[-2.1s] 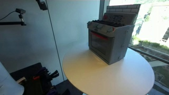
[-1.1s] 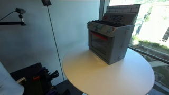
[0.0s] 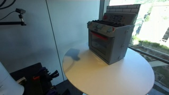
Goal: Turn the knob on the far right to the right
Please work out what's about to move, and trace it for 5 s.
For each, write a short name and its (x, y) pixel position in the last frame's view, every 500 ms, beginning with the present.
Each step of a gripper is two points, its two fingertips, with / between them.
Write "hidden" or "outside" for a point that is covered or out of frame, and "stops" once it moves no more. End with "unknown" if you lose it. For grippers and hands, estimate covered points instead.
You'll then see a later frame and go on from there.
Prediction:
gripper: outside (91, 4)/(84, 5) (95, 6)/(87, 7) (95, 6)/(87, 7) (101, 9)/(93, 9) (107, 13)/(100, 12) (109, 19)/(102, 17) (111, 24)/(104, 20) (111, 25)/(104, 22) (112, 29)/(106, 25) (113, 30)/(107, 26)

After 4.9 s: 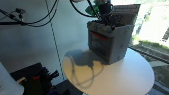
gripper: (113, 30)/(107, 26) (112, 29)/(106, 25) (112, 30)/(106, 26) (111, 31)/(106, 27) (110, 31)/(107, 28) (111, 31)/(107, 28) (109, 29)/(108, 29) stops

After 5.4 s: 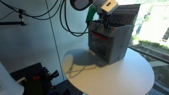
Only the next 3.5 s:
gripper: (110, 29)/(110, 27) (110, 32)/(111, 24) (105, 32)/(104, 24) (99, 30)/(97, 23) (92, 28)/(89, 23) (86, 23)/(83, 20) (81, 19)/(78, 18) (80, 19)/(77, 18)

